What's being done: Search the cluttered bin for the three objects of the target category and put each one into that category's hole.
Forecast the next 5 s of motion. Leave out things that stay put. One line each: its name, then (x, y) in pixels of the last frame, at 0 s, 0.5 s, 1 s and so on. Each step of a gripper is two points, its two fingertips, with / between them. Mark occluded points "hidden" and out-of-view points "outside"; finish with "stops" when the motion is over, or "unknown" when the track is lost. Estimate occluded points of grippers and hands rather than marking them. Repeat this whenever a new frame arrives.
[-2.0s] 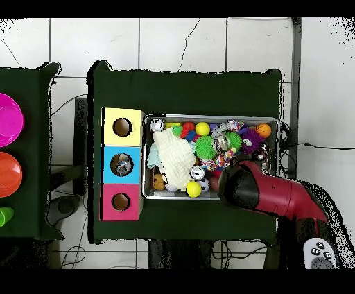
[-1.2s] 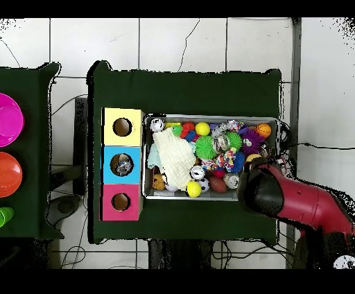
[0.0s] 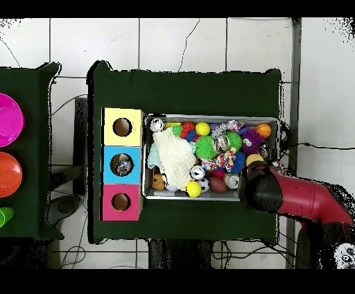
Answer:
gripper: (257, 169)/(269, 164) (261, 187)/(272, 182) (269, 187)/(279, 181) (274, 174)/(284, 169) (270, 172)/(280, 167) (264, 171)/(274, 166) (266, 177)/(274, 170) (264, 179)/(272, 172) (259, 181)/(266, 174) stops

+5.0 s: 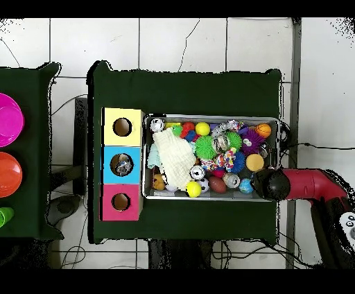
gripper: (258, 180)/(265, 172) (265, 178)/(272, 171) (282, 174)/(291, 167) (277, 174)/(286, 167) (271, 174)/(279, 167) (271, 174)/(279, 167) (273, 173)/(281, 166) (277, 172)/(286, 165) (273, 170)/(282, 163) (265, 171)/(273, 164) (264, 171)/(272, 164)

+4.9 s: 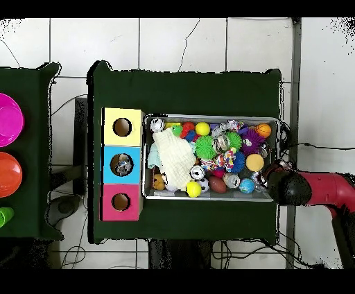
gripper: (264, 171)/(272, 164) (267, 169)/(275, 162) (266, 165)/(273, 158) (262, 165)/(269, 158) (263, 171)/(271, 164) (265, 178)/(273, 171) (264, 180)/(272, 173) (263, 180)/(271, 172) (264, 180)/(271, 172) (264, 180)/(271, 172) (263, 175)/(270, 168)

